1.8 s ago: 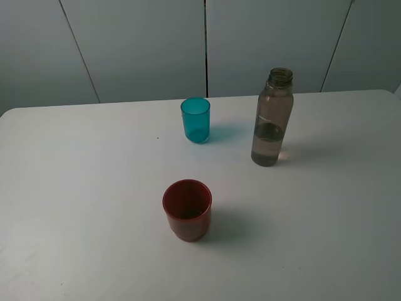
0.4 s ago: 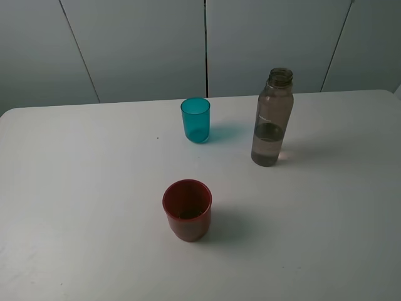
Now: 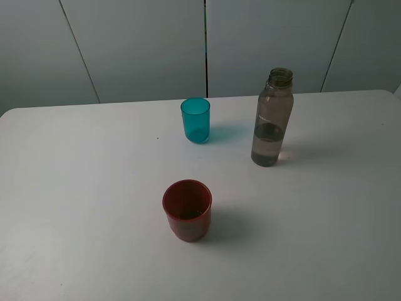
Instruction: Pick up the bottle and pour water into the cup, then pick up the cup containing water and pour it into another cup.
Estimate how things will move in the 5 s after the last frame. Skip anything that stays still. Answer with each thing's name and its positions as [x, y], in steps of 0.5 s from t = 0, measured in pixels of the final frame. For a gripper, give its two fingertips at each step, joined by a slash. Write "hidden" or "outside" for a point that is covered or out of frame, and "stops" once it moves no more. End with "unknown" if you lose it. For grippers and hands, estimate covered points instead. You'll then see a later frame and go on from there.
smoky transparent bottle: [272, 119] [272, 119] [272, 119] [272, 119] [272, 119] [272, 119] [272, 119] [273, 112] [274, 106] [275, 99] [276, 87]
black robot gripper: outside [342, 83]/[385, 68] [316, 117]/[372, 108] [288, 123]/[336, 115] [259, 129]/[300, 122] [247, 126]/[286, 116] [242, 120]/[279, 111] [244, 115]/[278, 105] [247, 111]/[278, 100] [250, 105]/[278, 93] [255, 97]/[278, 79]

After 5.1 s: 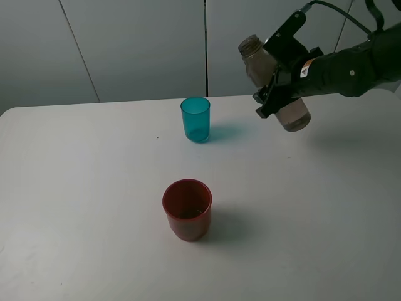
smoky transparent bottle: [274, 85] [247, 92] [238, 90] [237, 85] [241, 79] [243, 74] [243, 70] [243, 67] [243, 65] [242, 62] [242, 55]
black robot gripper: [254, 96]/[276, 77] [232, 106]/[246, 81] [227, 104]/[236, 77] [227, 100]/[231, 71] [233, 94]/[235, 65] [238, 89]/[236, 61] [239, 86]/[235, 58] [240, 84]/[234, 55] [241, 83]/[232, 53] [241, 80]/[230, 50] [241, 73]/[229, 44]

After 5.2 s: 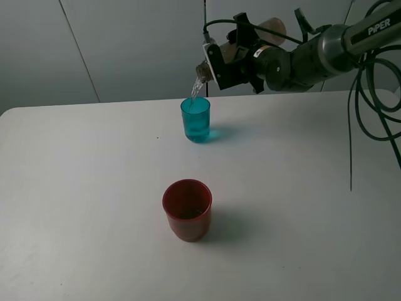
smoky transparent bottle: [242, 51] [241, 49] [241, 48] [240, 39] [240, 36] [241, 35] [248, 44] [255, 54] [279, 64] [290, 79] [286, 95]
black robot gripper: [242, 70]/[229, 41] [242, 68]/[227, 40] [242, 66]/[226, 40] [241, 58]/[224, 32] [241, 54]/[223, 29] [240, 52]/[226, 28] [237, 57]/[242, 39] [234, 62]/[258, 50] [256, 69]/[283, 59] [266, 81]/[293, 73] [261, 97]/[291, 89]

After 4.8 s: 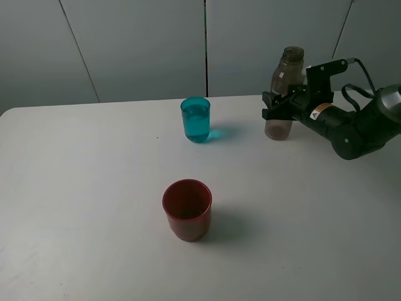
black robot gripper: [263, 96]/[289, 89] [257, 96]/[295, 86] [268, 42]/[313, 26] [212, 60]/[248, 36] [188, 125]/[216, 99] [184, 127]/[211, 102] [185, 132]/[211, 107] [190, 126]/[218, 105] [193, 125]/[221, 103] [189, 126]/[217, 105] [186, 128]/[213, 106]

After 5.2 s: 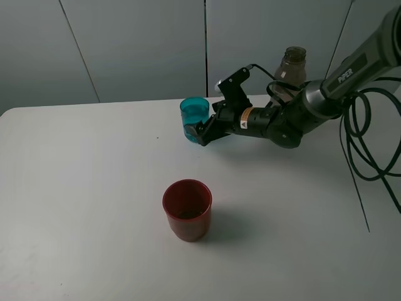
teal translucent cup: [195, 120] [195, 120] [195, 120] [194, 119] [189, 119] [189, 118] [191, 110] [217, 106] [248, 97] [264, 99] [266, 115]
black robot gripper: [184, 128]/[212, 106] [180, 129]/[208, 107] [176, 130]/[204, 108] [168, 127]/[198, 108] [171, 123]/[194, 110] [171, 123]/[194, 110] [172, 115]/[197, 102] [194, 111]/[222, 96] [219, 102]/[256, 86] [231, 107]/[273, 86] [232, 128]/[272, 101]

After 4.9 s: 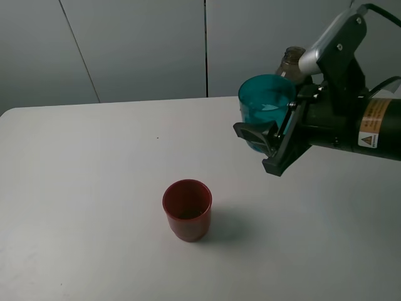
teal translucent cup: [268, 114] [259, 118] [256, 120] [242, 125] [227, 130] [217, 133] [212, 133] [211, 134] [213, 138] stops
black robot gripper: [234, 127]/[274, 100] [226, 135]/[263, 103] [225, 140]/[258, 104] [215, 149]/[244, 108] [205, 157]/[229, 112] [201, 159]/[218, 112] [200, 159]/[211, 111] [200, 158]/[207, 112] [206, 160]/[205, 114] [208, 161]/[201, 116] [208, 161]/[195, 117]

